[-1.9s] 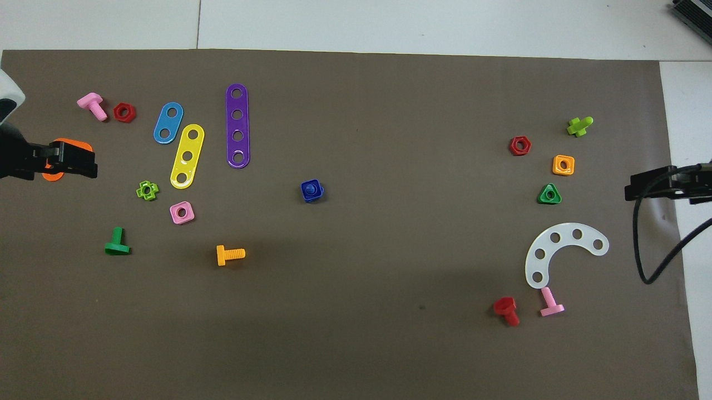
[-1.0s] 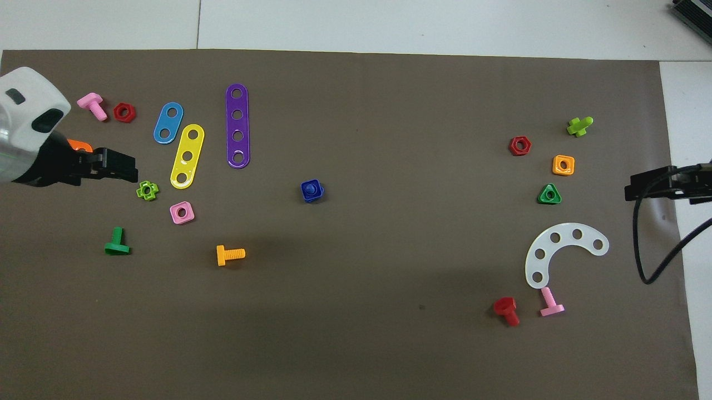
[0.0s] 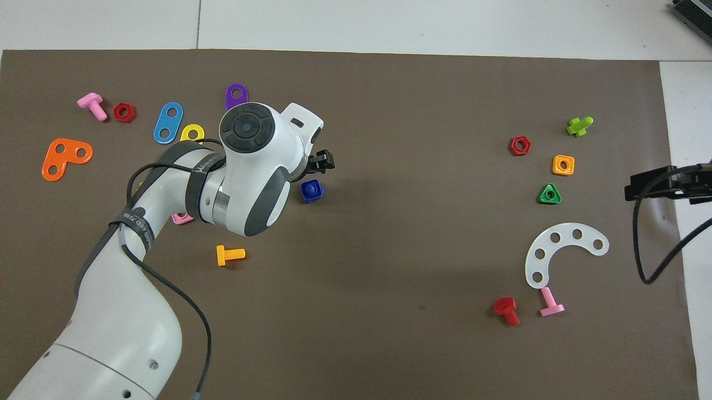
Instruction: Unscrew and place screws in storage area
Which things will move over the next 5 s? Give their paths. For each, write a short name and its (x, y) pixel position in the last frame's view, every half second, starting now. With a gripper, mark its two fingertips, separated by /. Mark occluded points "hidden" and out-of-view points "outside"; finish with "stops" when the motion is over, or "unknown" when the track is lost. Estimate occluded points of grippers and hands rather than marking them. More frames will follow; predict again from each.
blue square nut: (311, 191) (311, 191) (311, 191) (311, 191) (311, 186) (282, 173) (241, 173) (233, 193) stops
robot's left gripper: (321, 166)/(284, 175) (326, 175)/(293, 182) (324, 180)/(297, 186) (320, 183)/(302, 186) (319, 177)/(301, 181) (286, 164)/(266, 169) (245, 174)/(226, 176) (244, 189)/(220, 191) (235, 169)/(195, 174) (156, 172)/(110, 178) (117, 189)/(62, 193)
robot's right gripper: (692, 196)/(632, 193) (692, 196)/(632, 193) (692, 196)/(631, 193) (692, 196)/(631, 193) (679, 195)/(619, 194) (663, 193)/(603, 192) (506, 167)/(455, 160) (369, 159)/(326, 155) (339, 167)/(300, 166) (327, 179)/(302, 180) (326, 184)/(306, 185)

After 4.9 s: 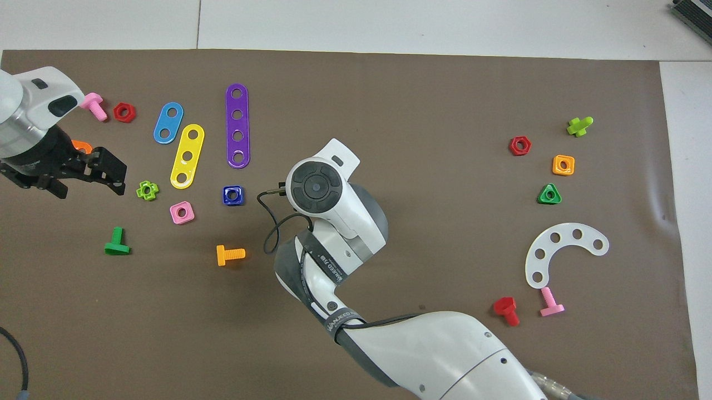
blue triangular-head screw: hidden hidden hidden hidden (482, 159) (501, 173) (519, 188) stops
robot's left gripper: (119, 188)/(65, 192) (96, 181)/(38, 186) (84, 137)/(25, 141) (84, 134)/(25, 138) (86, 135)/(28, 139) (83, 134)/(24, 138) (71, 154)/(10, 159) (72, 163)/(10, 167) stops
robot's right gripper: (326, 183)/(306, 185) (323, 186)/(303, 187) (318, 186)/(306, 187) (325, 167)/(317, 168) (470, 144)/(461, 145) (538, 183)/(530, 184) (527, 188)/(520, 189) (537, 179)/(513, 181) (615, 167)/(567, 164) (694, 190)/(634, 184) (692, 190)/(632, 188)

